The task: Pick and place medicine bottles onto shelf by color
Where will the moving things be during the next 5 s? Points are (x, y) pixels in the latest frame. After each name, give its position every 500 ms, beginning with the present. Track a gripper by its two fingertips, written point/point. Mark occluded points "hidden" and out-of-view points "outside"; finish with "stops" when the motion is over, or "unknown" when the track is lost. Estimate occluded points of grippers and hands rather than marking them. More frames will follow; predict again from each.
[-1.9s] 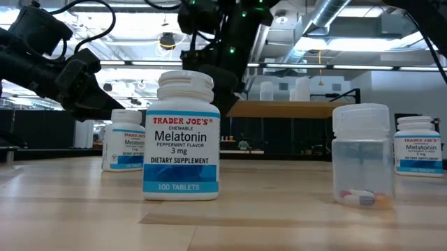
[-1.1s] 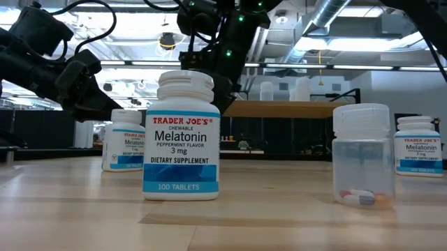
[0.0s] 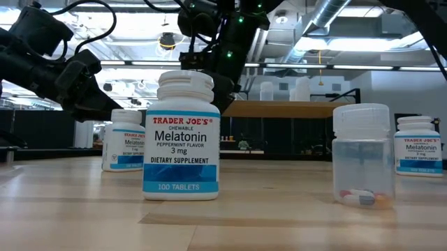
clear pill bottle: hidden (212, 153) (222, 153) (222, 153) (217, 143) (243, 81) (286, 46) (290, 65) (277, 78) (273, 80) (271, 81)
robot's right gripper: (204, 129)/(209, 126) (204, 139)/(209, 135) (206, 141)/(213, 139) (202, 169)/(207, 163) (198, 168)/(203, 164) (212, 90)/(216, 91) (283, 38)/(291, 38) (270, 61)/(280, 63) (268, 74)/(279, 75) (266, 72)/(278, 73) (263, 74)/(278, 76)

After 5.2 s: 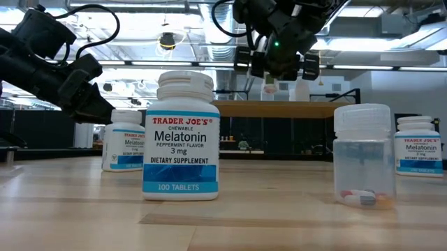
robot's right gripper: (263, 74)/(278, 76) (261, 74)/(280, 76) (249, 52)/(269, 50) outside (336, 47)/(346, 51) (361, 67)/(360, 85) (334, 84)/(337, 99) (378, 77)/(366, 108) (378, 84)/(359, 112) (374, 84)/(353, 111) (356, 84)/(337, 110)

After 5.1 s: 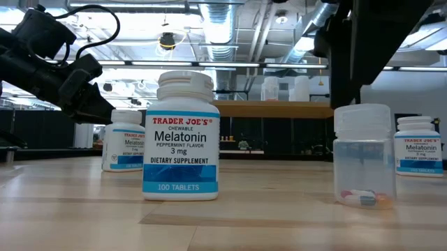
clear pill bottle: (363, 156) (363, 156) (366, 157) (348, 148) (288, 101) (248, 56) (254, 74) (257, 86) (259, 91) stops
robot's right gripper: (357, 85)/(337, 110) (365, 102)/(336, 121) (376, 140)/(342, 152) (345, 144)/(326, 150) (284, 87)/(285, 89) (237, 45)/(241, 47) (247, 72)/(253, 73) (253, 88)/(258, 88) (255, 94)/(262, 94) (253, 94)/(263, 94) (262, 70)/(271, 72)

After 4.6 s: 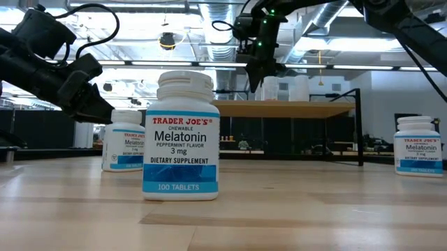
robot's right gripper: (253, 93)/(263, 93) (266, 59)/(274, 61) outside (316, 27)/(323, 32) (286, 81)/(293, 82) (292, 91)/(298, 90) (283, 84)/(289, 85) (271, 73)/(277, 76) (264, 93)/(270, 95) (264, 89)/(270, 91) (304, 65)/(307, 70)

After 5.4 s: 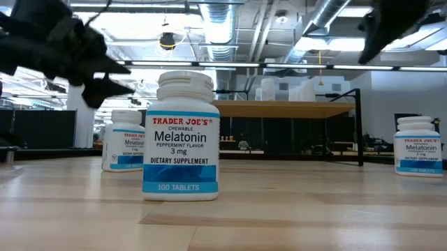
white melatonin bottle: (418, 146) (418, 146) (418, 146) (418, 146) (418, 146) (397, 146) (336, 146) (292, 146) (291, 146) (277, 146) (269, 146)
robot's left gripper: (135, 88)/(130, 70) (141, 73)/(140, 57) (142, 66)/(142, 50) (137, 83)/(138, 70) (137, 84)/(139, 73) (137, 84)/(139, 74) (136, 85)/(138, 76) (134, 91)/(136, 83) stops
robot's right gripper: (363, 61)/(358, 64) (360, 49)/(357, 55) (359, 2)/(354, 10) (399, 56)/(398, 58) outside (436, 153)/(436, 152) (355, 170)/(355, 169) (342, 139)/(343, 139) (312, 133)/(312, 132) (274, 134)/(275, 134) (292, 135)/(293, 135)

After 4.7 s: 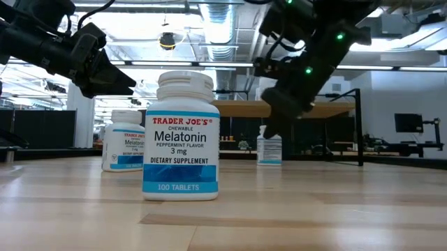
white melatonin bottle: (269, 146) (269, 146) (258, 145) (212, 144) (212, 144) (210, 144) (210, 144) (210, 144) (210, 144) hidden hidden
white melatonin bottle: (182, 136) (182, 136) (182, 136) (182, 136) (182, 136) (182, 136) (182, 136) (182, 136) (182, 136) (192, 138) (206, 141)
robot's left gripper: (133, 92)/(135, 85) (133, 93)/(135, 86) (131, 97)/(133, 91) (131, 97)/(133, 91) (131, 97)/(133, 91) (131, 97)/(133, 91) (131, 97)/(133, 90) (131, 98)/(133, 90) (126, 105)/(128, 99) (124, 108)/(126, 103) (124, 108)/(126, 103)
robot's right gripper: (265, 137)/(265, 137) (290, 131)/(290, 131) (271, 140)/(271, 140) (225, 141)/(225, 141) (231, 141)/(231, 140) (212, 132)/(213, 132) (210, 88)/(210, 88) (217, 36)/(217, 37) (93, 85)/(94, 85) (161, 142)/(161, 142) (186, 156)/(187, 156)

